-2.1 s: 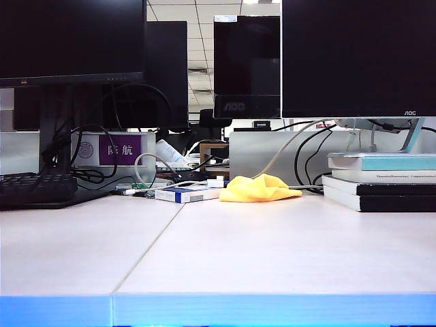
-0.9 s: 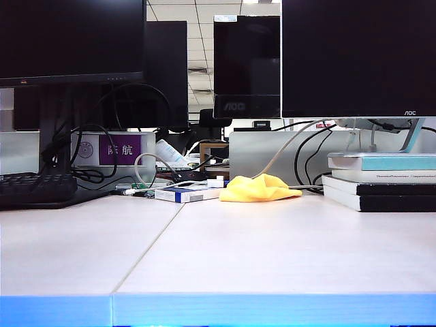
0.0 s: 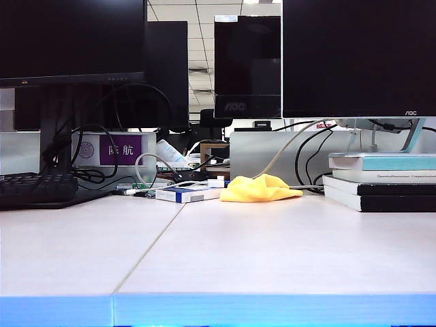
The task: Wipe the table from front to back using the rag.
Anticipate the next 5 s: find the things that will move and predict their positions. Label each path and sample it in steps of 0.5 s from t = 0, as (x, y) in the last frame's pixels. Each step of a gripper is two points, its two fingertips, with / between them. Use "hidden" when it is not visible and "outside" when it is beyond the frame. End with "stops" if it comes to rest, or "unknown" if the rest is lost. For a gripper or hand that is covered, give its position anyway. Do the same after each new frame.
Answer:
robot's right gripper: outside outside (316, 17)/(318, 17) (282, 90)/(283, 90) (242, 139)/(265, 139) (248, 173)/(265, 172) (254, 195)/(254, 195) (258, 192)/(259, 192) (252, 199)/(254, 199) (248, 202)/(249, 202) (251, 206)/(252, 206)

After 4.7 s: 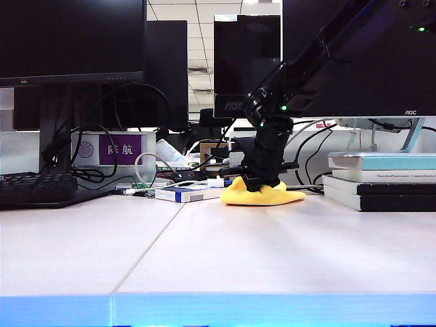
yellow rag: (260, 193) (261, 195) (264, 196) (265, 198) (265, 200) (270, 202) (275, 205) (283, 210) (291, 217) (305, 229) (321, 242)
robot's right gripper: (251, 203)/(253, 203) (251, 208)/(252, 208) (255, 210)/(257, 210) (253, 213)/(255, 213) (254, 218)/(256, 218) (260, 221)/(262, 221) (262, 227)/(263, 227) (270, 234)/(272, 234) (274, 242)/(276, 242) (287, 256)/(289, 256) (308, 279)/(310, 279)

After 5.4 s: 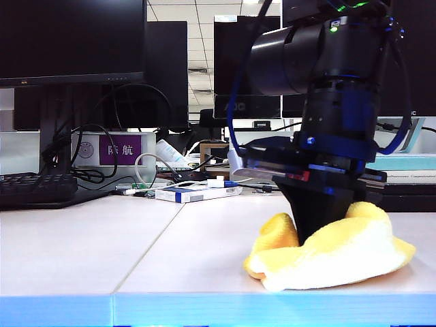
yellow rag: (330, 249) (331, 256) (336, 263) (336, 247) (322, 225) (312, 212) (315, 213) (314, 206) (315, 199) (315, 200) (320, 215)
robot's left gripper: outside outside (133, 4)/(135, 1) (133, 5)/(135, 2) (136, 13)/(138, 10) (159, 66)/(161, 64) (180, 105)/(183, 103) (217, 127)/(233, 109) (243, 126)/(258, 108) (251, 138)/(261, 127) (257, 149)/(259, 147)
robot's right gripper: (315, 286)/(317, 286) (313, 286)/(317, 285) (319, 275)/(338, 274) (303, 214)/(305, 214) (281, 175)/(300, 177) (263, 135)/(291, 142) (280, 138)/(283, 138) (282, 125)/(284, 125) (284, 114)/(286, 114) (279, 111)/(280, 112) (282, 90)/(283, 91)

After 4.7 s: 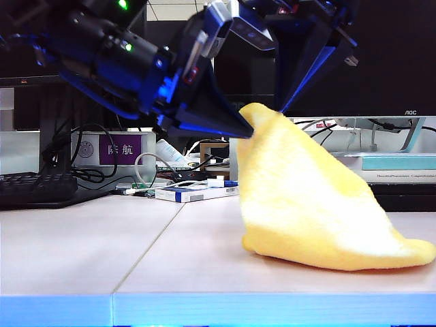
yellow rag: (315, 200) (322, 223) (332, 237) (334, 240) stops
robot's left gripper: (256, 139)/(258, 137) (257, 151)/(259, 149) (254, 149)/(265, 139) (229, 50)/(231, 48) outside outside outside outside outside outside outside
robot's right gripper: (278, 110)/(280, 111) (286, 76)/(288, 78) (293, 73)/(295, 74) outside (377, 44)/(378, 45) outside outside outside outside outside outside

